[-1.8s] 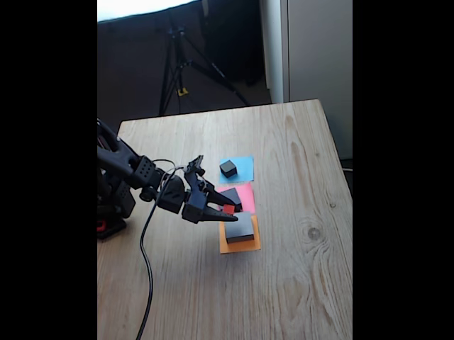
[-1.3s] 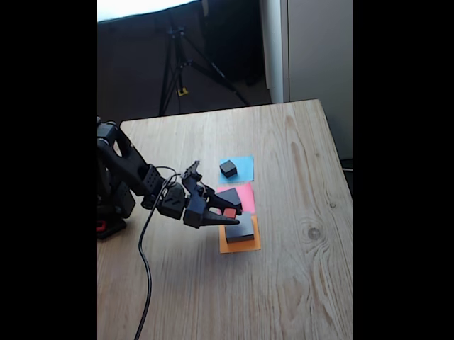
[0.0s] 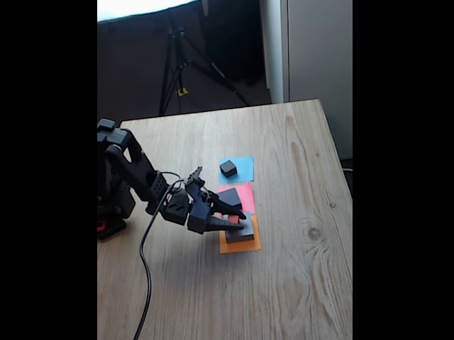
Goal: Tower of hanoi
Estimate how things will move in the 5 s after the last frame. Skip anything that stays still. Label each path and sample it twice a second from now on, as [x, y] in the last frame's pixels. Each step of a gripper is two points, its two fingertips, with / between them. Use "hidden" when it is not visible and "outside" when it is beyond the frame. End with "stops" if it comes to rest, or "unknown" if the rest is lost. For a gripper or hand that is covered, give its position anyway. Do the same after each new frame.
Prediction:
black robot gripper: [244, 227]/[246, 217] [247, 225]/[251, 205] [253, 205]/[255, 189] [210, 179]/[210, 174] [184, 148]/[183, 143] [181, 144]/[175, 131] [200, 154]/[188, 134] [218, 162]/[201, 140] [223, 167]/[205, 146] [227, 169]/[209, 149] [232, 172]/[213, 152]

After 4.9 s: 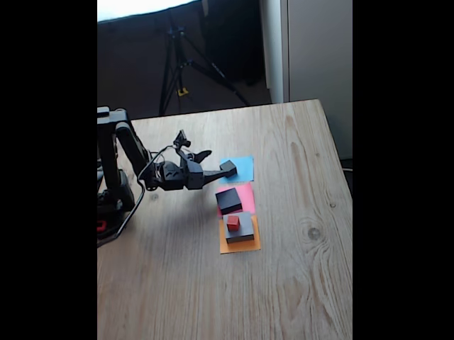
black robot gripper: [231, 171]/[212, 152] [235, 172]/[216, 153] [238, 174]/[219, 155] [237, 174]/[223, 157] [236, 174]/[225, 159] [237, 173]/[223, 157] [237, 172]/[220, 154] [238, 171]/[218, 152] [238, 171]/[226, 156] [236, 174]/[229, 160] [236, 174]/[231, 162]

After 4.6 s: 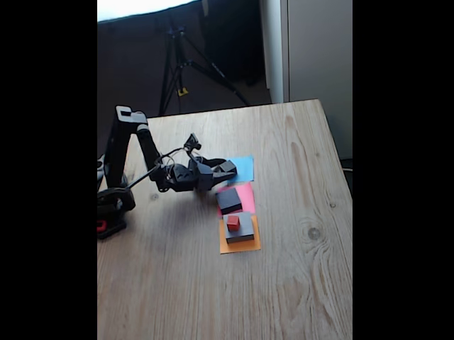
small black cube: [228, 169] [228, 169] [228, 160] [227, 152] [215, 144] [192, 123] [197, 148] [212, 176] [219, 189] [222, 192] [223, 194]
black robot gripper: [236, 174]/[229, 161] [236, 174]/[231, 163] [235, 165]/[230, 155] [234, 157]/[229, 146] [222, 150]/[217, 141] [198, 131]/[195, 118] [203, 156]/[200, 143] [217, 183]/[214, 170] [225, 196]/[223, 182] [227, 199]/[225, 184] [229, 201]/[227, 185]

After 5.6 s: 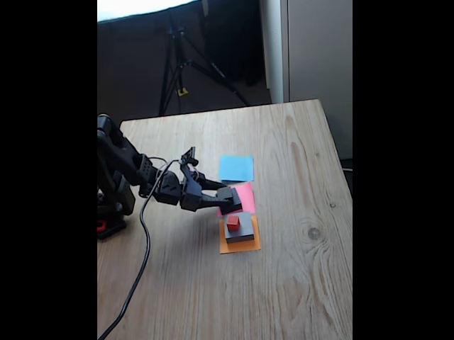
black robot gripper: [231, 203]/[228, 186] [233, 198]/[228, 175] [228, 191]/[227, 181] [210, 179]/[210, 174] [197, 163]/[197, 158] [193, 166]/[194, 160] [201, 186]/[205, 174] [219, 207]/[224, 187] [229, 222]/[234, 197] [228, 230]/[234, 203] [229, 231]/[235, 206]

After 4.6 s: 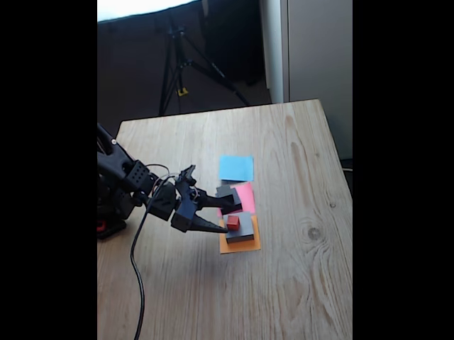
small red cube: [233, 223] [233, 223] [233, 223] [233, 223] [233, 223] [233, 223] [234, 223] [234, 221] [231, 211] [213, 173] [200, 149]
black robot gripper: [228, 231]/[233, 204] [229, 231]/[235, 206] [231, 232]/[237, 208] [233, 232]/[239, 210] [234, 231]/[238, 213] [236, 229]/[238, 214] [236, 229]/[238, 214] [237, 226]/[239, 212] [235, 215]/[236, 203] [217, 177]/[218, 167] [205, 153]/[206, 144]

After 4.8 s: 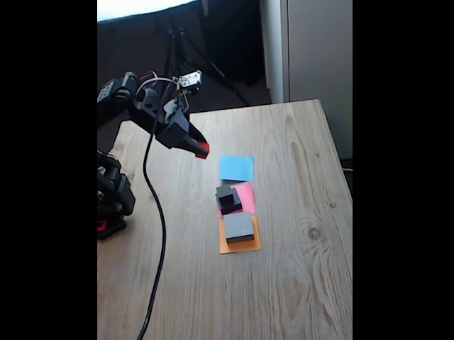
small red cube: [202, 150] [198, 147] [204, 156] [217, 174] [220, 184] stops
black robot gripper: [206, 154]/[208, 145] [203, 151]/[203, 142] [209, 160]/[208, 150] [222, 177]/[219, 166] [225, 187]/[222, 176] [225, 189]/[222, 178] [225, 190]/[222, 178] [224, 190]/[221, 179] [223, 191]/[220, 179] [223, 190]/[222, 175] [228, 182]/[225, 165]

